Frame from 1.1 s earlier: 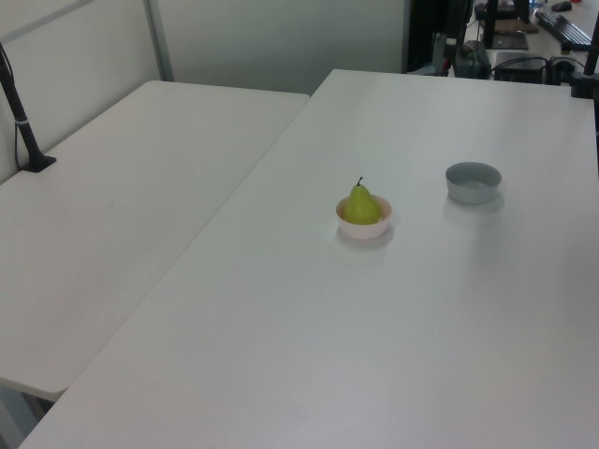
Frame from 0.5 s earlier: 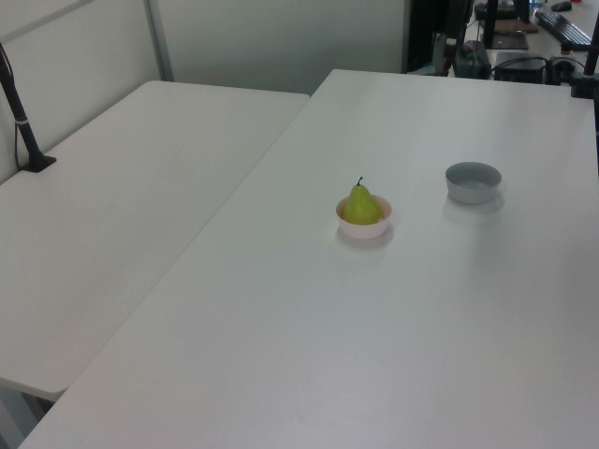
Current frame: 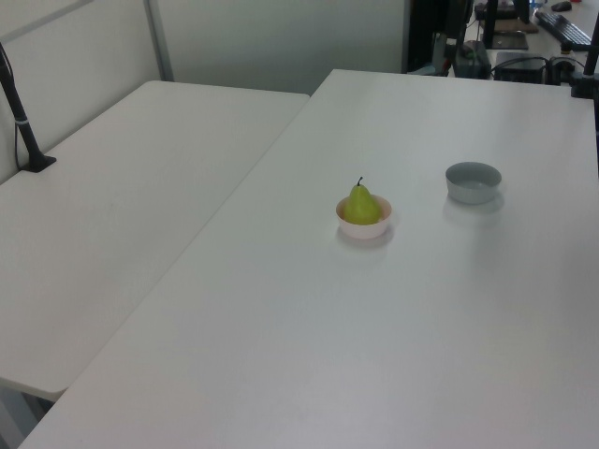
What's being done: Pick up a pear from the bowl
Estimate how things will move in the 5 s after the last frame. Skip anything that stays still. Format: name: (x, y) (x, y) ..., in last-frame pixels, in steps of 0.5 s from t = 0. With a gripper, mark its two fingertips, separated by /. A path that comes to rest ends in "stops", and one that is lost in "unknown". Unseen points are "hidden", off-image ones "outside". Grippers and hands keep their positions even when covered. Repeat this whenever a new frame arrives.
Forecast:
green pear: (362, 208) (362, 208) (362, 208) (362, 208) (362, 208) (362, 208) (361, 208) (360, 189) (371, 151) (399, 116) (409, 132)
gripper: (457, 44)/(450, 57) (439, 64)/(441, 79) (393, 112)/(396, 130) (367, 167)/(360, 187) (363, 184)/(359, 208) (360, 198)/(356, 219) (359, 200)/(356, 219) (357, 183)/(354, 202) (371, 143)/(366, 160) (399, 110)/(394, 125) (409, 126)/(403, 141)

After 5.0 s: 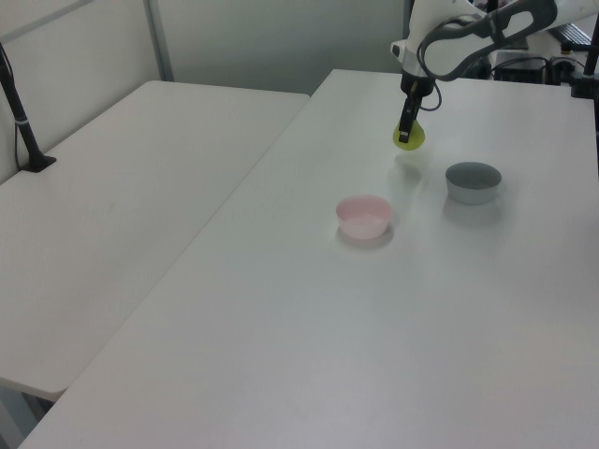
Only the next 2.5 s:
gripper: (409, 127)/(403, 141) (410, 134)/(405, 149) (410, 135)/(405, 149) (411, 130)/(404, 149) (410, 108)/(403, 127) (442, 66)/(431, 83)

